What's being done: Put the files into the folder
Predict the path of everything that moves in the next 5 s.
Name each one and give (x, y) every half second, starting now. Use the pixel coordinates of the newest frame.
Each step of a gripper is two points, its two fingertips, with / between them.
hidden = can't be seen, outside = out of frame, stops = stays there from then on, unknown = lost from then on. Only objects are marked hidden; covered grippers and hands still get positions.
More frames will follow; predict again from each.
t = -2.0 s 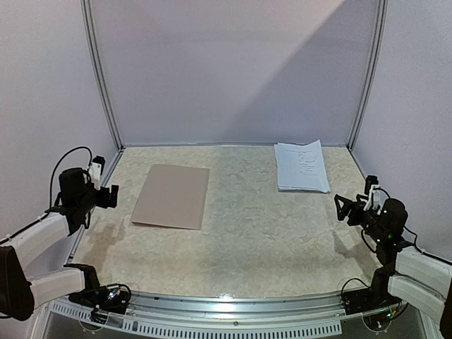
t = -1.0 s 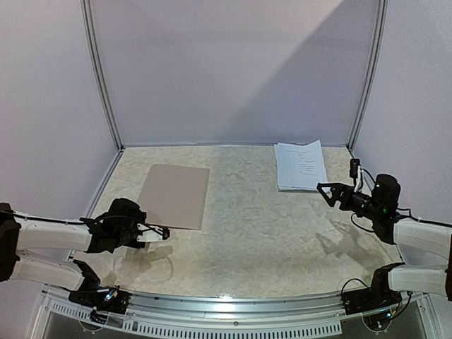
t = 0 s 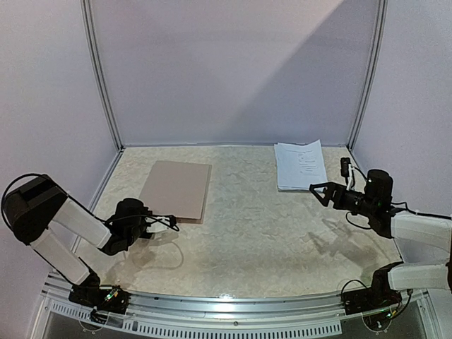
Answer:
tan folder with metal clip: (175, 191) (198, 182) (200, 187) (195, 186) (191, 180) (198, 190) (209, 217) (218, 238) stops
robot's left gripper: (150, 211)/(150, 212) (160, 176)/(160, 177) (162, 186)/(162, 187) (157, 186)/(157, 187) (129, 176)/(140, 190) (116, 167)/(127, 184) (135, 202)/(143, 218) (138, 206)/(146, 222) (133, 199)/(142, 217) stops
robot's right gripper: (310, 187)/(323, 190) (259, 180)/(274, 189) (223, 198)/(234, 215) (215, 196)/(215, 196) (218, 184)/(218, 184) (234, 187)/(234, 187) (273, 226)/(273, 226) (284, 228)/(298, 230) (311, 160)/(323, 163) (321, 159)/(326, 161) (320, 161)/(320, 161)

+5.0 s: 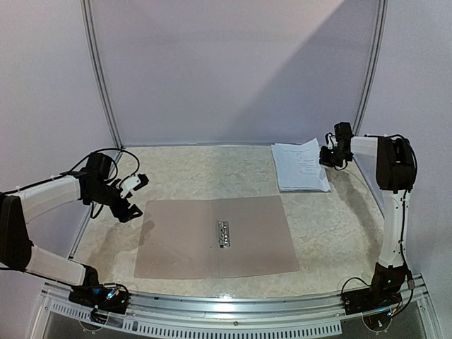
white form sheet with sparse text: (300, 166) (301, 166) (305, 176) (297, 205) (294, 212) (293, 213) (293, 213) (292, 215) (291, 217) (289, 207) (286, 188)
white sheet with dense text: (302, 167) (301, 168) (306, 177) (297, 206) (294, 213) (293, 214) (293, 214) (293, 215) (291, 217) (291, 215) (292, 213)
robot's left gripper: (132, 196)/(142, 214) (132, 196)/(142, 214) (153, 172)/(160, 194) (215, 183)/(214, 206) (230, 189)/(228, 212) (229, 189)/(227, 212) (229, 189)/(228, 213) (253, 190)/(251, 214) (255, 194)/(254, 216) (256, 193)/(254, 216) (240, 159)/(241, 186)
robot's right gripper: (320, 161)/(321, 161) (321, 161)/(322, 161) (322, 158)/(322, 158) (318, 194)/(320, 195) (314, 204)/(319, 204) (313, 196)/(318, 196) (312, 198)/(315, 197) (308, 200)/(311, 200) (296, 201)/(299, 201) (300, 204)/(303, 204) (298, 174)/(299, 174)

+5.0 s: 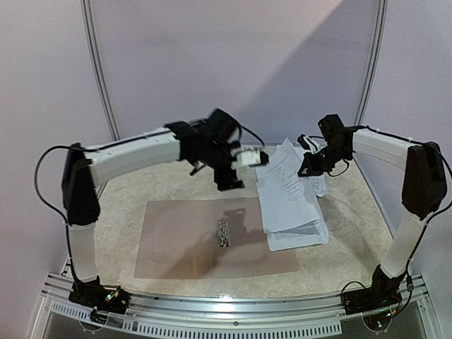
white form sheet with sparse text: (286, 188) (249, 159) (239, 141) (227, 127) (222, 130) (219, 139) (220, 167) (224, 212) (225, 218) stops
robot's left gripper: (240, 159)/(241, 186) (169, 83)/(176, 118) (182, 115)/(179, 148) (182, 103)/(180, 127) (188, 115)/(188, 115) (188, 127)/(188, 127) (160, 150)/(164, 179) (124, 233)/(131, 256) (128, 230)/(136, 253) (132, 228)/(140, 251) (132, 227)/(140, 250)
robot's right gripper: (298, 174)/(299, 174) (276, 140)/(276, 139) (271, 130)/(271, 129) (262, 119)/(262, 119) (256, 123)/(256, 122) (240, 146)/(242, 144) (241, 171)/(241, 171) (237, 216)/(237, 216) (239, 222)/(240, 222) (240, 216)/(240, 216) (237, 219)/(237, 219)

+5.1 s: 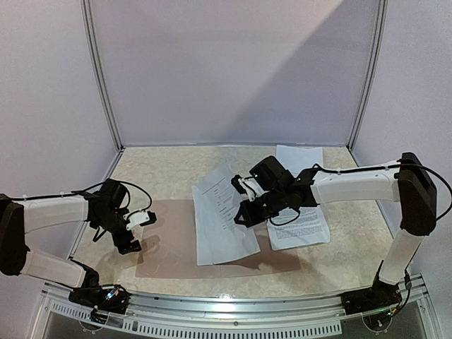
white form sheet with sparse text: (222, 218) (211, 217) (198, 224) (188, 229) (188, 231) (188, 229) (187, 223) (183, 225) (178, 230) (177, 233) (176, 236)
white sheet with dense text: (294, 212) (294, 212) (295, 211) (295, 214) (299, 220) stops
robot's left gripper: (132, 227)/(140, 250) (132, 227)/(140, 250) (133, 227)/(141, 250) (134, 227)/(142, 250) (133, 228)/(140, 252) (137, 240)/(136, 266) stops
robot's right gripper: (235, 221)/(236, 221) (224, 222)/(224, 222) (213, 227)/(213, 227) (195, 236)/(195, 237) (201, 236)/(201, 236) (197, 237)/(203, 238) (199, 237)/(199, 237) (189, 231)/(190, 231) (187, 241)/(187, 241) (186, 244)/(186, 244) (187, 248)/(187, 248)

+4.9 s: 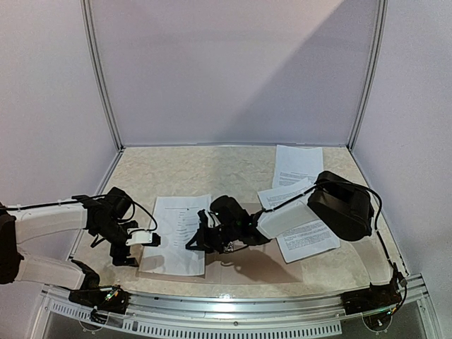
white form sheet with sparse text: (177, 235) (175, 240) (175, 243) (173, 241) (172, 241) (172, 242) stops
robot's left gripper: (139, 241)/(138, 267) (139, 241)/(138, 267) (139, 241)/(138, 267) (138, 237)/(138, 263) (136, 232)/(138, 259) (138, 225)/(141, 251) (130, 218)/(135, 243) (135, 201)/(142, 225) (134, 200)/(141, 223) (126, 186)/(135, 210) (125, 188)/(134, 211)
robot's right gripper: (186, 247)/(187, 247) (185, 253)/(186, 253) (186, 255)/(186, 255) (184, 246)/(194, 247) (191, 250)/(191, 250) (191, 249)/(194, 250) (190, 228)/(196, 228) (195, 228)/(195, 228) (191, 227)/(195, 227) (257, 153)/(279, 152) (315, 201)/(331, 202)

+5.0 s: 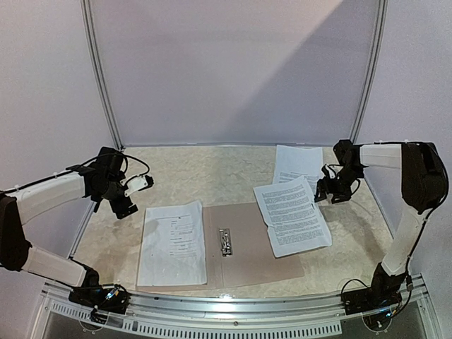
white sheet with dense text: (292, 217) (292, 217) (275, 160) (208, 128) (202, 123) (198, 128) (196, 131) (201, 169) (206, 199) (204, 215) (195, 223)
robot's left gripper: (125, 187)/(134, 211) (123, 191)/(133, 215) (129, 159)/(140, 185) (151, 122)/(153, 147) (164, 118)/(155, 140) (164, 123)/(164, 123) (163, 129)/(163, 129) (139, 129)/(150, 152) (118, 225)/(129, 246) (122, 227)/(133, 250) (125, 228)/(134, 250)
robot's right gripper: (315, 200)/(332, 201) (309, 207)/(312, 208) (280, 159)/(281, 159) (239, 127)/(239, 127) (236, 119)/(236, 118) (230, 127)/(231, 122) (214, 139)/(215, 136) (215, 156)/(215, 156) (219, 196)/(219, 195) (215, 218)/(215, 217) (205, 223)/(205, 223)

